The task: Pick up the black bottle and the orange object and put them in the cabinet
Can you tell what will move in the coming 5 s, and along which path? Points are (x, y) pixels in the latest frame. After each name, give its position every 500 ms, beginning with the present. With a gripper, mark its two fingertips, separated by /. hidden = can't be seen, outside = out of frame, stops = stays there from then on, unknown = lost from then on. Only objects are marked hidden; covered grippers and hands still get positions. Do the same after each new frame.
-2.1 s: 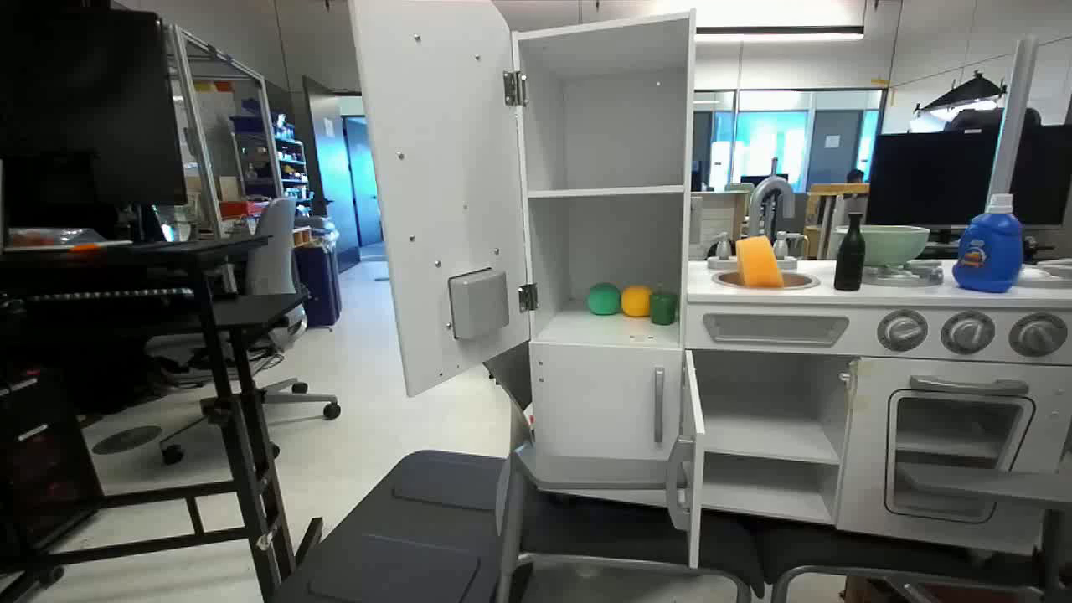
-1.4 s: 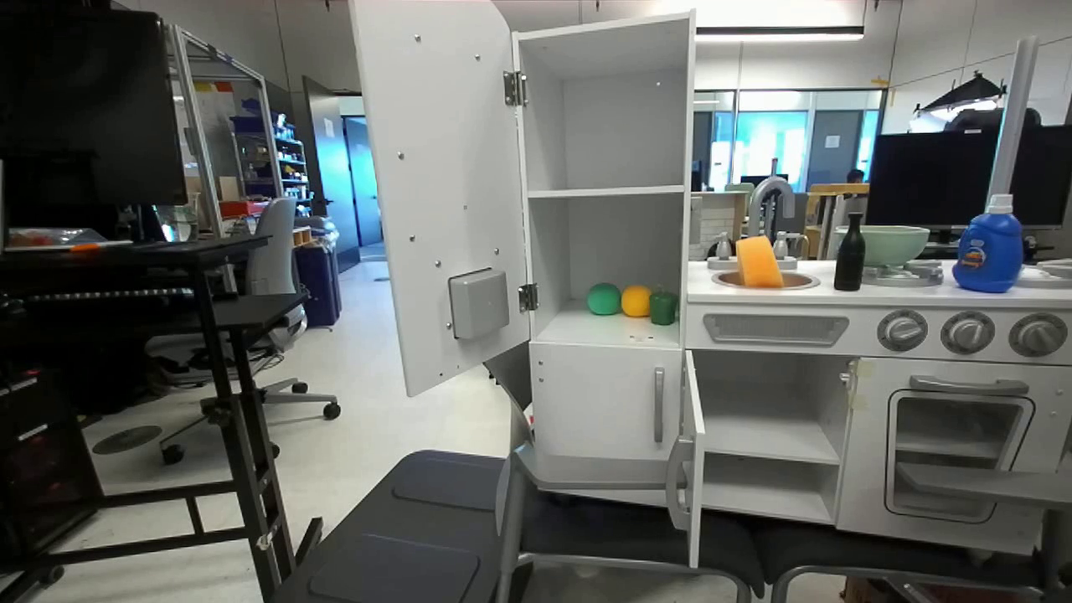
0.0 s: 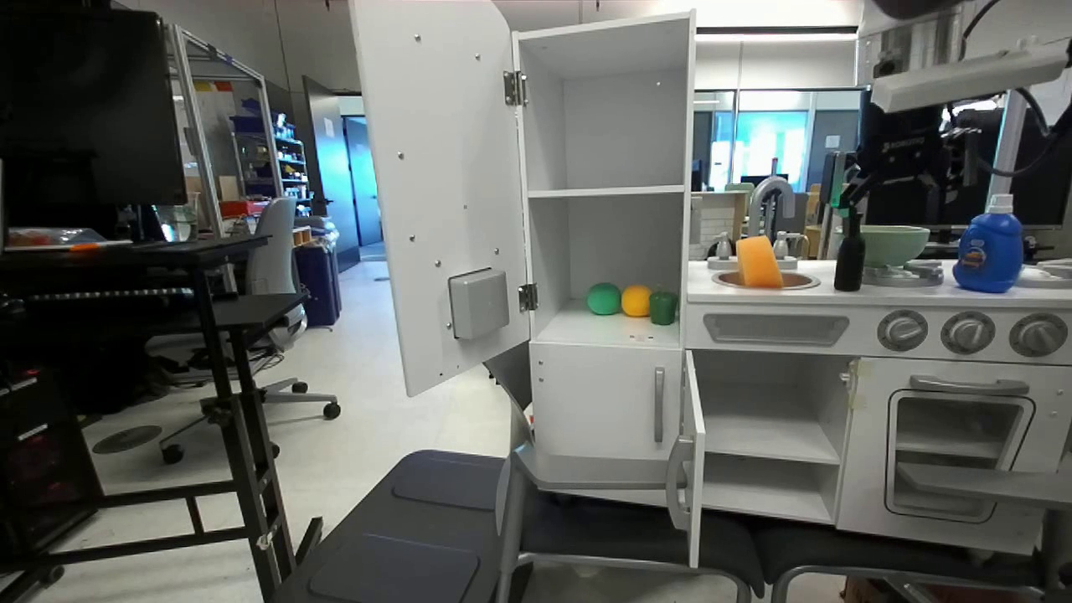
black bottle: (849, 256) (849, 256) (849, 256) (849, 256) (842, 257) (839, 258) (858, 290) (903, 390) hidden hidden hidden
gripper: (933, 223)/(854, 236) (905, 257)/(834, 269) (881, 260)/(814, 272) (867, 265)/(814, 275) (851, 272)/(826, 277) (836, 276)/(812, 281) (869, 294)/(845, 302) (909, 398)/(884, 411) (875, 464)/(850, 477) (831, 432)/(809, 442) (809, 422)/(791, 433)

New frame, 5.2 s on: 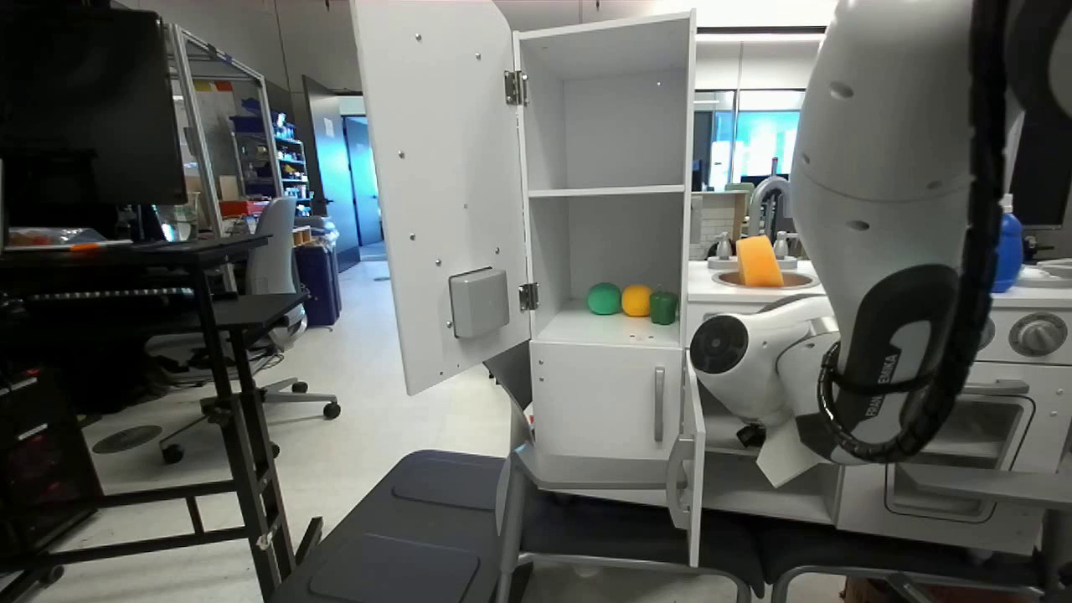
gripper: (801, 427)/(784, 438) (791, 410)/(776, 421) (802, 396)/(772, 418) (806, 396)/(765, 428) (799, 416)/(759, 453) (823, 392)/(778, 431) (824, 297)/(766, 318) (785, 212)/(723, 218) (785, 196)/(726, 208) (788, 236)/(734, 254) (780, 266)/(733, 281)

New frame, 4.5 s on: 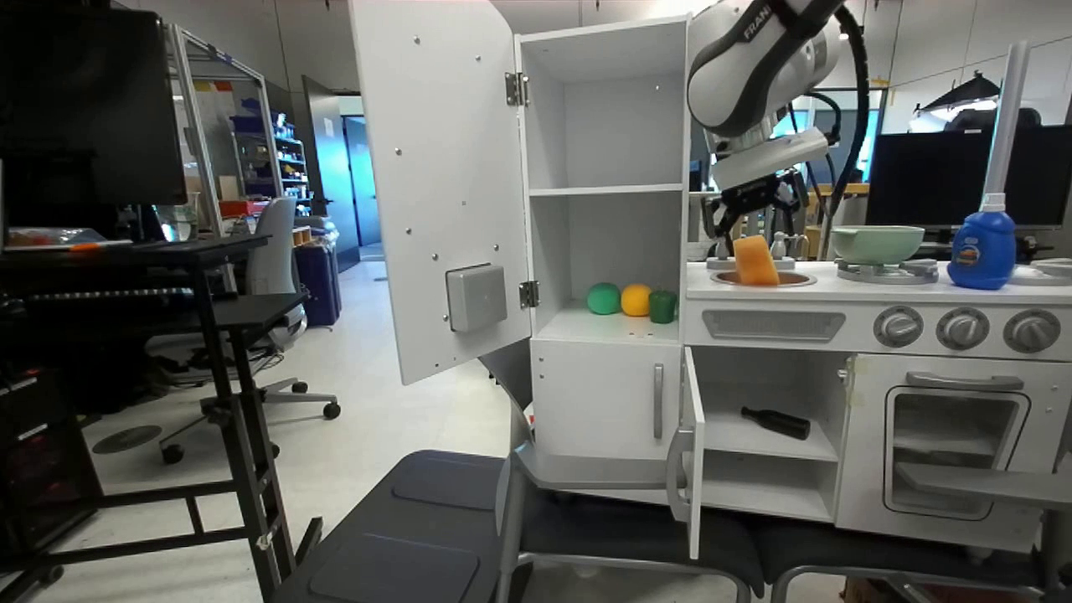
orange sponge: (755, 263) (756, 264) (757, 264) (760, 255) (767, 227) (776, 204) (796, 215) (833, 289) (886, 419) (839, 448) (791, 451)
gripper: (788, 233)/(733, 251) (781, 266)/(733, 281) (766, 273)/(744, 280) (758, 266)/(751, 269) (763, 225)/(756, 228) (768, 201)/(761, 203) (776, 206)/(769, 209) (809, 306)/(804, 311) (848, 405)/(844, 414) (812, 429)/(807, 436) (774, 442)/(768, 448)

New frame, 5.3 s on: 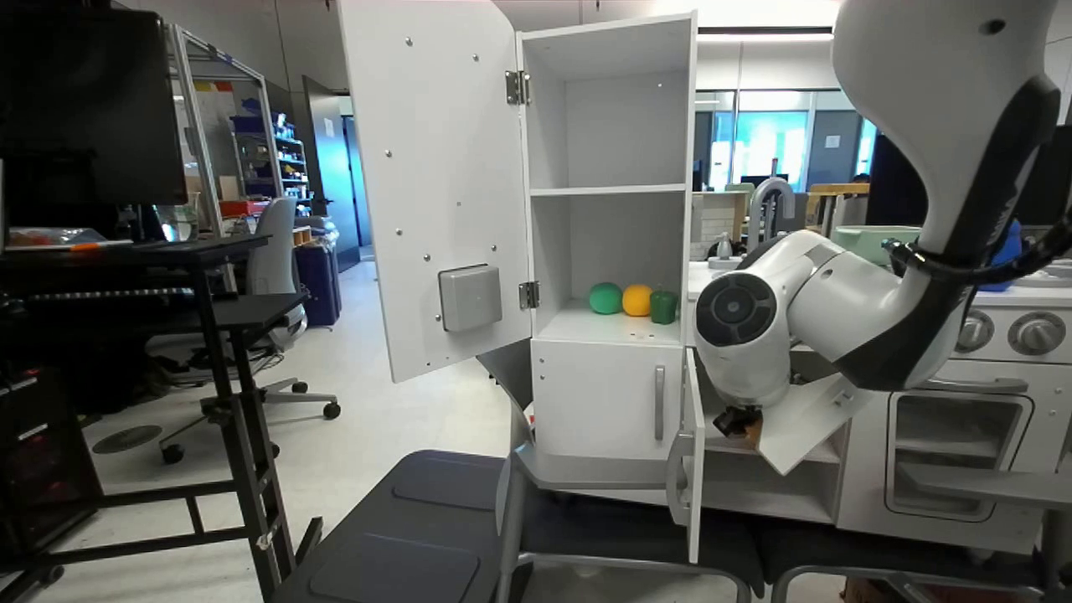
gripper: (759, 413)/(753, 419) (757, 390)/(751, 395) (763, 400)/(757, 405) (764, 398)/(759, 403) (768, 394)/(762, 399) (771, 386)/(761, 393) (781, 377)/(749, 401) (784, 377)/(744, 408) (783, 392)/(743, 423) (777, 395)/(738, 427) (761, 390)/(721, 421)

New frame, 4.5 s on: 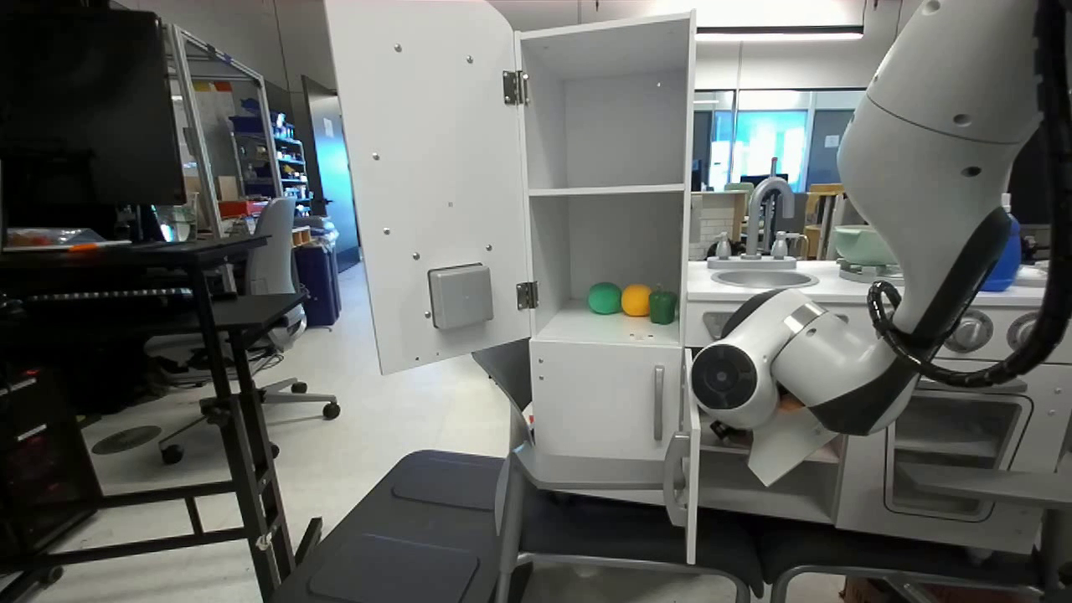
gripper: (776, 394)/(737, 427) (760, 390)/(720, 421) (752, 397)/(710, 428) (759, 402)/(713, 433) (772, 352)/(719, 385) (731, 267)/(669, 296) (715, 292)/(651, 319) (690, 309)/(626, 328) (656, 325)/(595, 338) (652, 395)/(592, 414) (685, 420)/(629, 442)

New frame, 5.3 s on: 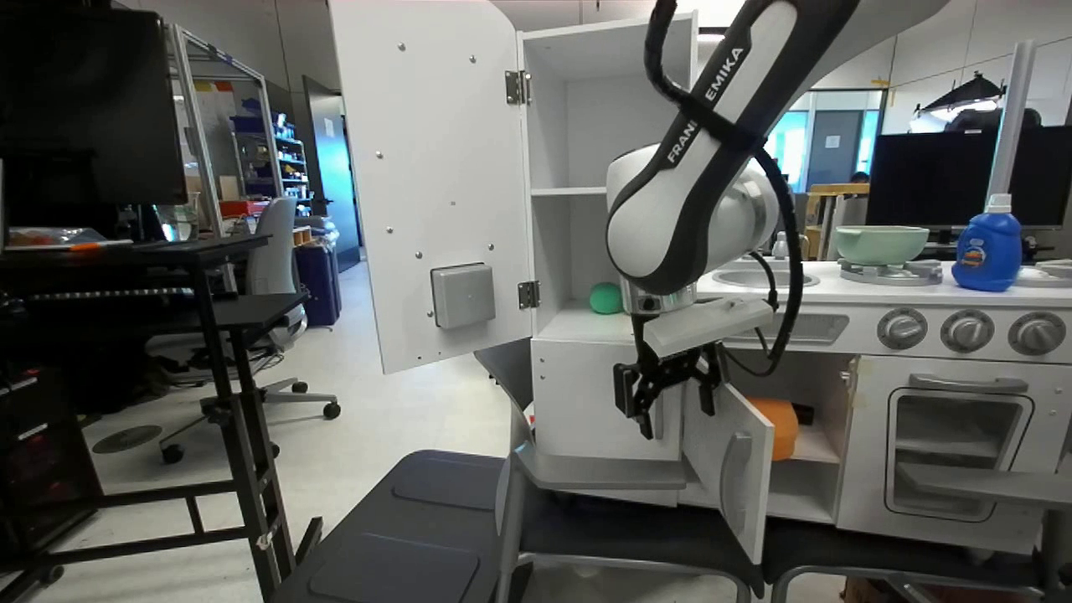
small white cabinet door with gray handle: (729, 452) (768, 435) (769, 428) (768, 421) (767, 414) stops
gripper: (705, 414)/(649, 436) (764, 410)/(707, 432) (813, 418)/(751, 443) (817, 412)/(752, 432) (827, 397)/(763, 410) (865, 398)/(799, 407) (889, 411)/(821, 419) (873, 419)/(804, 438) (925, 414)/(858, 448) (940, 362)/(890, 400) (890, 299)/(849, 324)

